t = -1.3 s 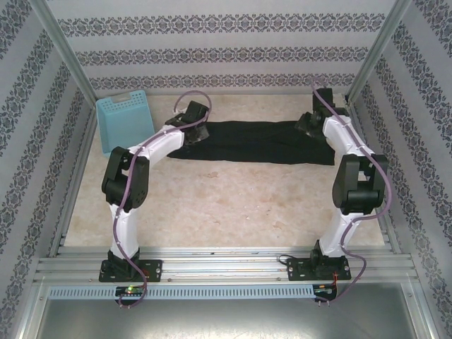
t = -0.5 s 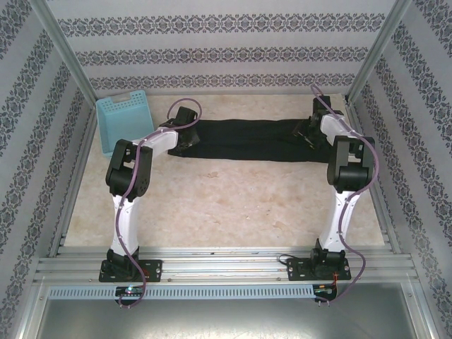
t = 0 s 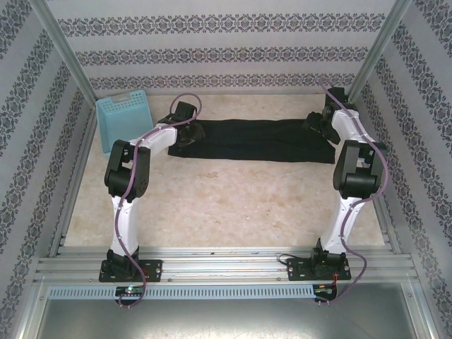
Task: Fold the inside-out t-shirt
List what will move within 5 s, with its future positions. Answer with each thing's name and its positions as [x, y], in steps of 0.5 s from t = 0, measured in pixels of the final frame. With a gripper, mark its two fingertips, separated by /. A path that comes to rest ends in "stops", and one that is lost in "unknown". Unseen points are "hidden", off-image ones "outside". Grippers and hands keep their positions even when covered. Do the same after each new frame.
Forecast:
black t-shirt: [253, 140] [253, 140] [253, 140] [253, 141] [251, 145] [249, 147] [256, 148] [262, 149] [269, 150] [273, 153] [267, 155]
robot's left gripper: [188, 140]/[199, 135] [188, 142]/[199, 137] [188, 145]/[198, 140] [187, 147]/[198, 141] [184, 149]/[195, 144] [182, 151]/[193, 145] [188, 155]/[199, 149] [184, 155]/[195, 150] [187, 157]/[197, 154] [215, 140]/[225, 138] [208, 150]/[217, 148]
robot's right gripper: [309, 128]/[330, 139] [306, 137]/[325, 145] [309, 139]/[318, 143] [310, 140]/[310, 140] [310, 145]/[310, 145] [311, 145]/[312, 145] [333, 139]/[334, 139] [329, 125]/[330, 125] [336, 128]/[336, 128] [337, 149]/[337, 149] [337, 152]/[343, 155]

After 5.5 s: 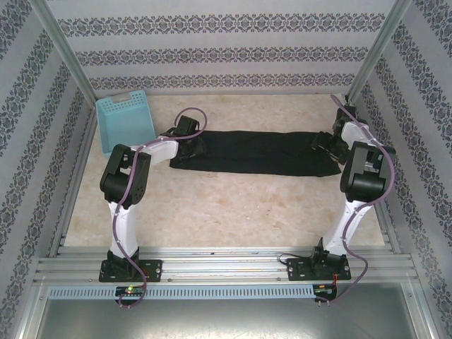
black t-shirt: [256, 153] [248, 153] [238, 161] [233, 162] [233, 163] [243, 164] [248, 165] [233, 164] [224, 165] [223, 168] [220, 169]
robot's left gripper: [191, 152]/[200, 149] [183, 153]/[192, 149] [172, 154]/[181, 151] [167, 154]/[176, 151] [168, 155]/[177, 151] [188, 164]/[196, 162] [177, 161]/[187, 159] [181, 167]/[188, 165] [185, 171]/[191, 168] [187, 173]/[192, 170] [180, 180]/[186, 176]
robot's right gripper: [316, 148]/[335, 160] [305, 152]/[321, 161] [296, 165]/[311, 177] [290, 170]/[303, 179] [295, 173]/[296, 174] [317, 155]/[318, 155] [317, 144]/[319, 145] [256, 134]/[258, 134] [224, 142]/[225, 142] [208, 148]/[210, 148] [190, 157]/[202, 158]

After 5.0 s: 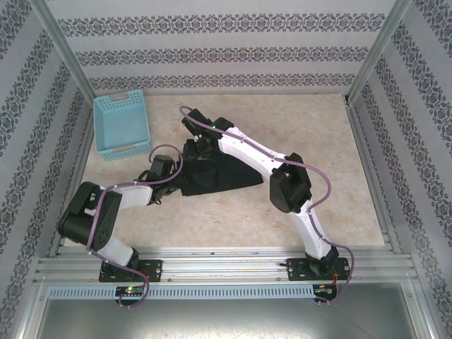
black t-shirt: [220, 169] [215, 170] [217, 172] [223, 177] [227, 180] [230, 183] [229, 187] stops
robot's left gripper: [179, 180]/[185, 177] [169, 172]/[178, 168] [186, 180]/[194, 178] [186, 162]/[188, 161] [180, 163]/[186, 161] [189, 160]/[195, 158] [185, 146]/[196, 143] [196, 168]/[205, 164] [201, 168]/[211, 164] [189, 166]/[204, 161] [199, 174]/[211, 170]
robot's right gripper: [189, 157]/[202, 158] [216, 140]/[230, 141] [224, 154]/[236, 155] [252, 188]/[260, 192] [241, 161]/[251, 163] [247, 196]/[259, 199] [251, 169]/[266, 175] [238, 159]/[254, 162] [235, 162]/[249, 165] [242, 163]/[250, 165] [242, 163]/[248, 165]

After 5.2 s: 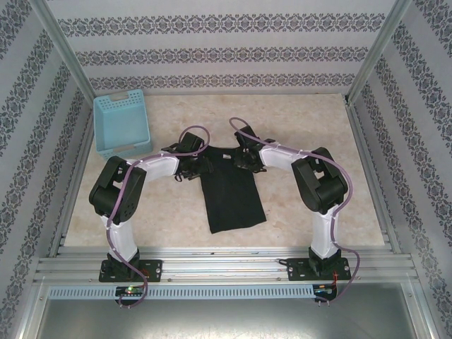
black t-shirt: [232, 189] [229, 193] [226, 192] [227, 168] [231, 144] [234, 149] [236, 160] [237, 166] stops
robot's left gripper: [200, 174]/[209, 170] [207, 172]/[208, 172] [202, 170]/[202, 169] [201, 158]/[202, 157] [204, 101]/[205, 101] [213, 184]/[213, 184] [215, 165]/[216, 165] [216, 169]/[217, 169] [208, 171]/[215, 170] [208, 160]/[217, 159] [211, 167]/[220, 166]
robot's right gripper: [238, 164]/[244, 165] [235, 171]/[236, 171] [242, 164]/[242, 164] [244, 155]/[245, 155] [254, 94]/[254, 94] [255, 177]/[255, 177] [256, 160]/[257, 160] [259, 165]/[259, 165] [259, 160]/[270, 163] [244, 162]/[261, 164] [246, 168]/[264, 171]

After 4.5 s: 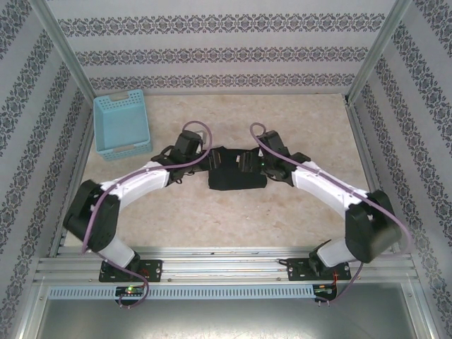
black t-shirt: [237, 168] [237, 168] [237, 167] [260, 147] [289, 122] [309, 119] [316, 118] stops
robot's left gripper: [208, 159]/[216, 158] [212, 167]/[220, 166] [175, 166]/[191, 163] [161, 166]/[181, 162] [155, 166]/[175, 162] [154, 166]/[174, 162] [152, 168]/[176, 163] [136, 165]/[162, 160] [130, 162]/[156, 161] [130, 160]/[155, 160] [133, 158]/[158, 158]
robot's right gripper: [244, 162]/[261, 164] [246, 168]/[264, 171] [231, 179]/[255, 177] [234, 143]/[254, 144] [283, 132]/[300, 135] [311, 131]/[330, 134] [314, 129]/[334, 132] [309, 130]/[332, 137] [300, 155]/[323, 162] [302, 157]/[326, 162] [297, 152]/[322, 154]

